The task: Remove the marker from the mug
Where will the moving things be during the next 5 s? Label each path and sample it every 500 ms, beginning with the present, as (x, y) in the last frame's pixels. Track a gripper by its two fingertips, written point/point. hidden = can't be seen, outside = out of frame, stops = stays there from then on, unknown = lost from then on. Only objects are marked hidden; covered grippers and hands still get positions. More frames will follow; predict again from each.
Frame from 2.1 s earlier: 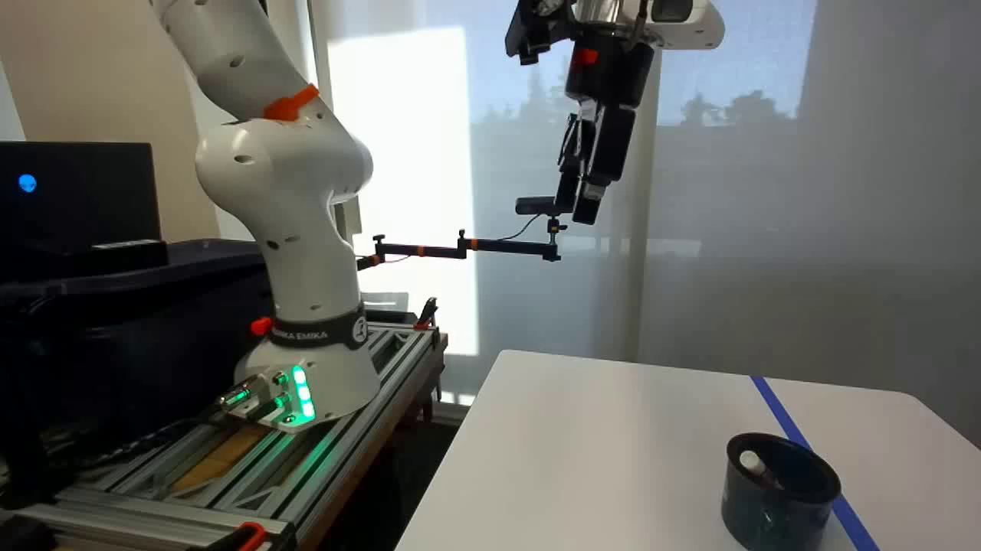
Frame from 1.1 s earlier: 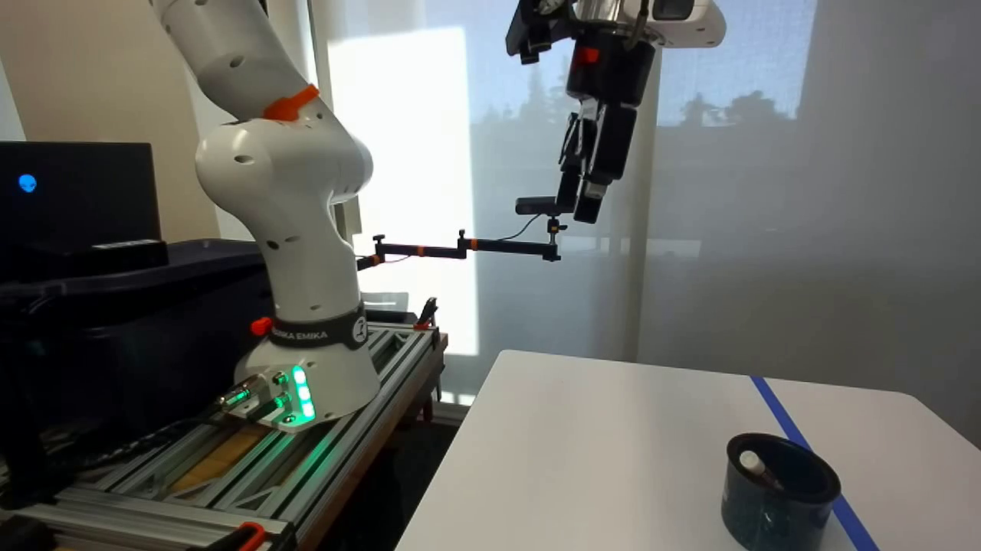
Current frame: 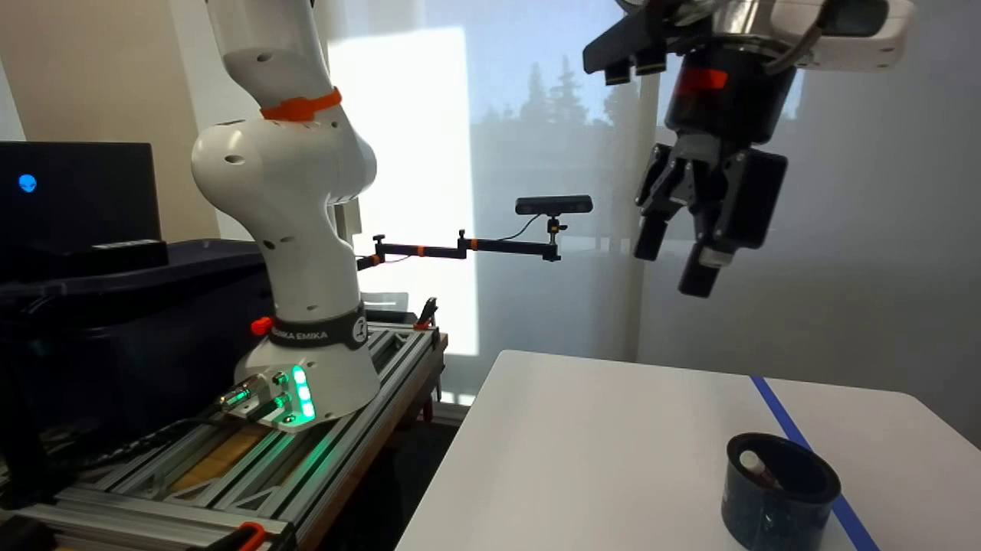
gripper: (687, 294)/(642, 260) (816, 329)/(722, 288) (818, 336)/(725, 296) (814, 353)/(724, 313) (818, 406)/(732, 357) (834, 430)/(750, 378) (831, 430)/(756, 383) (806, 441)/(753, 403) (772, 451)/(738, 420) (761, 456)/(731, 424) (760, 453)/(735, 424)

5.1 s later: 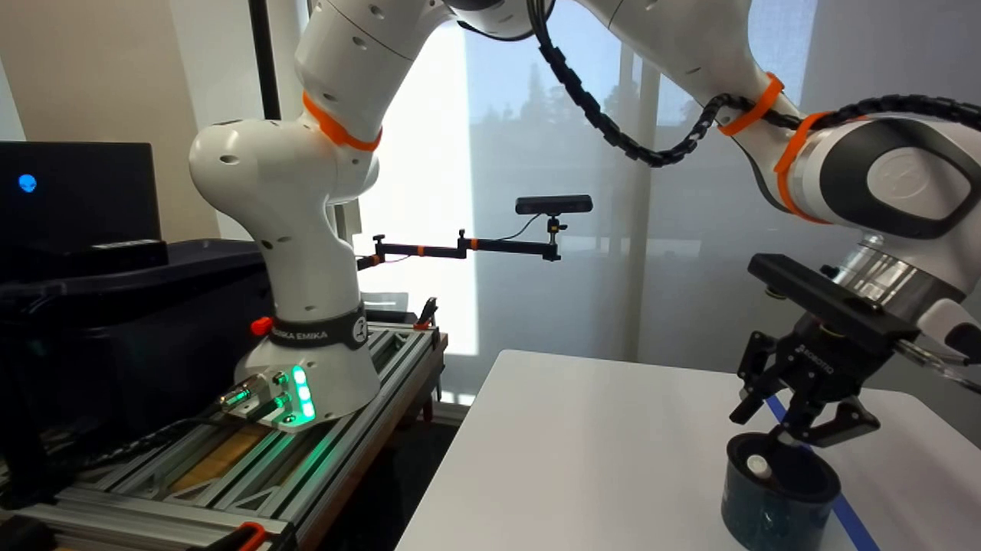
white marker with red cap: (774, 485) (773, 485) (774, 485) (773, 484) (773, 484) (774, 485) (774, 485) (774, 485) (772, 484) (765, 444) (756, 389)
gripper: (760, 452)/(735, 423) (759, 450)/(733, 420) (761, 467)/(730, 435) (776, 474)/(739, 442) (791, 472)/(751, 442) (809, 474)/(758, 438) (802, 472)/(762, 443) (784, 473)/(752, 448) (767, 481)/(745, 462) (766, 466)/(751, 454) (750, 384)/(735, 376)

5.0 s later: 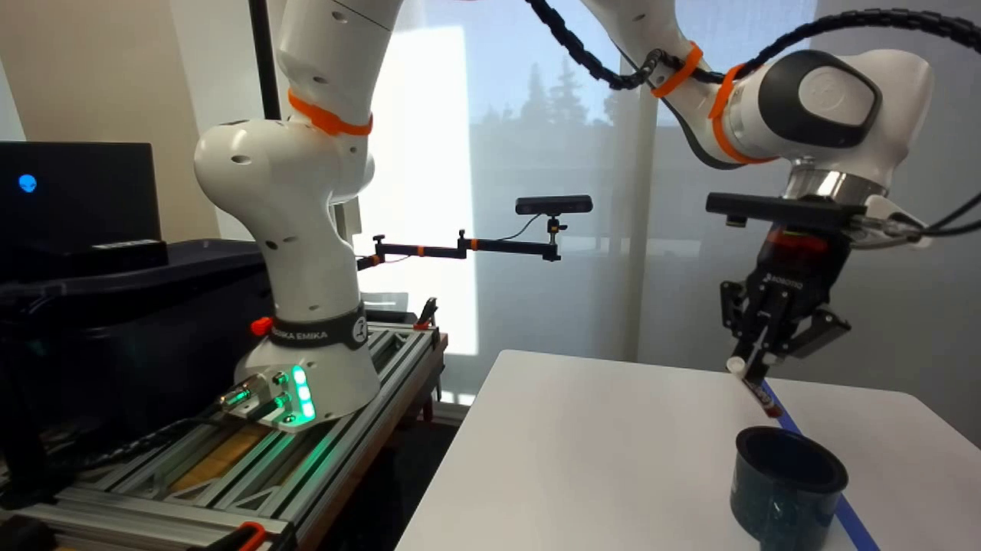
white marker with red cap: (756, 389) (750, 371) (757, 410) (741, 395) (734, 373) (743, 407) (745, 426) (740, 435) (737, 438) (744, 440) (755, 443)
gripper: (750, 384)/(735, 376) (749, 361)/(733, 355) (753, 402)/(737, 395) (737, 391)/(722, 385) (731, 371)/(717, 364) (743, 409)/(729, 402) (744, 427)/(730, 420) (739, 438)/(725, 431) (761, 428)/(712, 406) (769, 370)/(704, 343) (753, 342)/(697, 315)

